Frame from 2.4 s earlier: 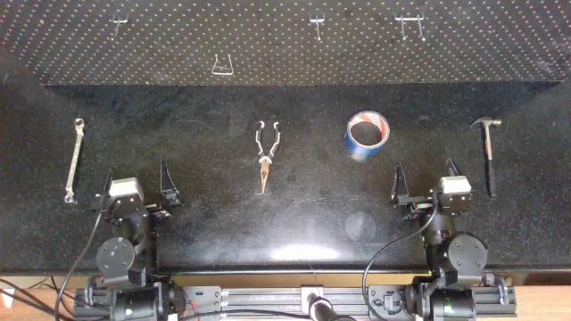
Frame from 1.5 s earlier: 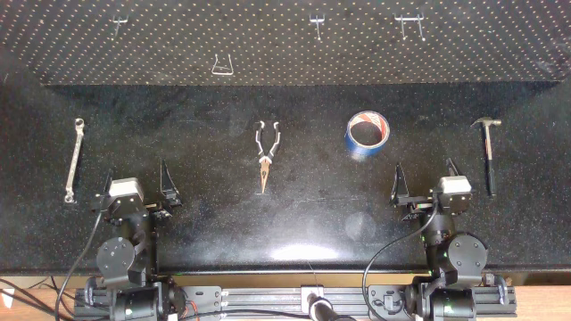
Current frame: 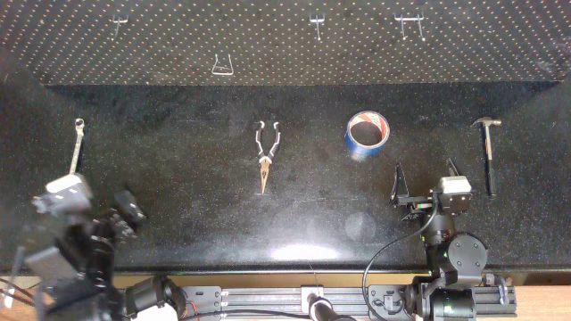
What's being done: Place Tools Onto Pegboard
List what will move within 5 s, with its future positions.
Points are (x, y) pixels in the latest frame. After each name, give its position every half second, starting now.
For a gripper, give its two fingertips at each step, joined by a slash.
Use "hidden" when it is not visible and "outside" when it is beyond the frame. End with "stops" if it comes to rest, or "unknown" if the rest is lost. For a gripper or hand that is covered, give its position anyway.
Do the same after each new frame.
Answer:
robot's left gripper: (76, 206)/(126, 184) (1, 205)/(57, 188) (26, 171)/(72, 176) (28, 172)/(75, 172) (42, 172)/(85, 164) (53, 166)/(95, 162) (52, 166)/(95, 164) (54, 164)/(96, 161) (53, 162)/(95, 159) (73, 160)/(75, 160) (68, 157)/(69, 157)

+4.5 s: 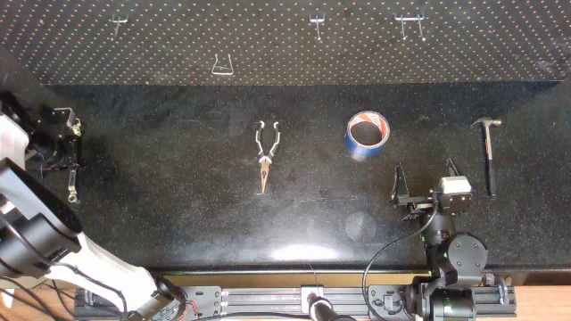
silver ring wrench: (74, 160) (68, 156) (47, 157) (89, 149) (100, 115) (111, 110) (121, 100) (124, 95) (121, 88) stops
robot's left gripper: (73, 160)/(75, 160) (68, 157)/(69, 157) (44, 152)/(46, 152) (88, 154)/(90, 153) (96, 111)/(98, 110) (115, 109)/(116, 109) (122, 98)/(124, 98) (126, 95)/(128, 95) (121, 84)/(122, 84) (121, 82)/(122, 82) (125, 87)/(126, 87)

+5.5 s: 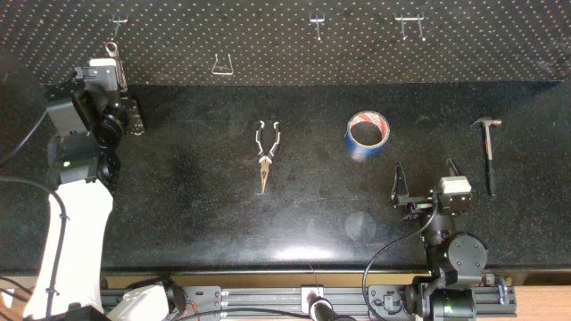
silver ring wrench: (124, 91) (120, 86) (140, 93) (125, 85) (121, 82) (128, 80) (128, 82) (132, 80) (129, 79) (126, 78) (129, 71)
robot's left gripper: (125, 88)/(127, 88) (121, 83)/(123, 83) (142, 91)/(143, 91) (121, 84)/(123, 84) (119, 82)/(120, 81) (127, 82)/(129, 82) (127, 83)/(129, 83) (132, 81)/(134, 81) (123, 83)/(125, 83) (123, 80)/(124, 80) (126, 79)/(128, 79)

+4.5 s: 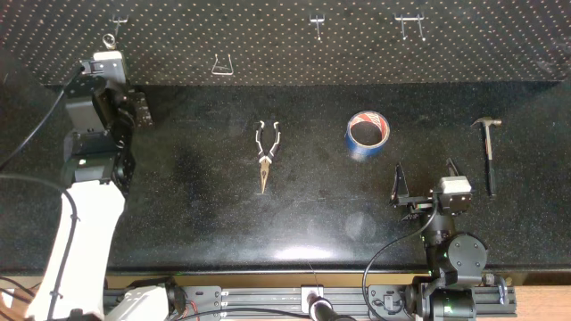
silver ring wrench: (126, 78) (129, 71) (132, 64) (133, 59) (135, 54) stops
robot's left gripper: (123, 80)/(124, 80) (126, 79)/(128, 79) (127, 68)/(129, 68) (114, 67)/(142, 63) (109, 78)/(157, 73) (160, 180)/(198, 168) (232, 192)/(274, 189) (243, 151)/(290, 146) (248, 140)/(291, 144) (248, 144)/(290, 145) (247, 151)/(287, 149)

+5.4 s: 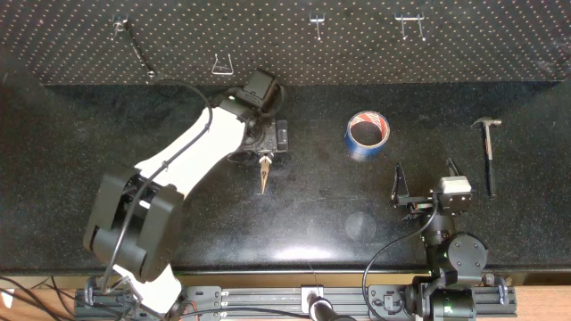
needle-nose pliers: (266, 155) (266, 155) (266, 155) (266, 155) (266, 155) (266, 155) (267, 148) (266, 139) (246, 116) (196, 80) (190, 52)
robot's left gripper: (241, 145)/(281, 142) (245, 145)/(285, 147) (247, 143)/(286, 145) (247, 144)/(286, 146) (251, 146)/(278, 148) (256, 145)/(277, 146) (257, 143)/(277, 144) (258, 129)/(280, 130) (238, 109)/(262, 109) (190, 68)/(219, 65) (173, 33)/(202, 29)

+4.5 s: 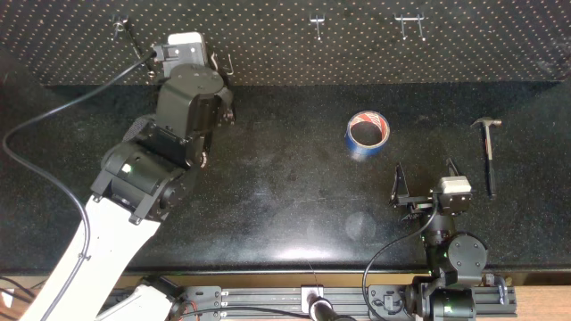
needle-nose pliers: (196, 80) (190, 52) (202, 45) (212, 39) (216, 39) (218, 44) (222, 50) (223, 58) (222, 64) stops
robot's left gripper: (190, 68)/(219, 65) (173, 33)/(202, 29) (186, 23)/(214, 19) (197, 25)/(223, 22) (204, 28)/(229, 25) (203, 35)/(227, 33) (208, 44)/(231, 42) (204, 46)/(236, 44) (193, 50)/(241, 47) (117, 128)/(176, 130) (142, 148)/(192, 154)

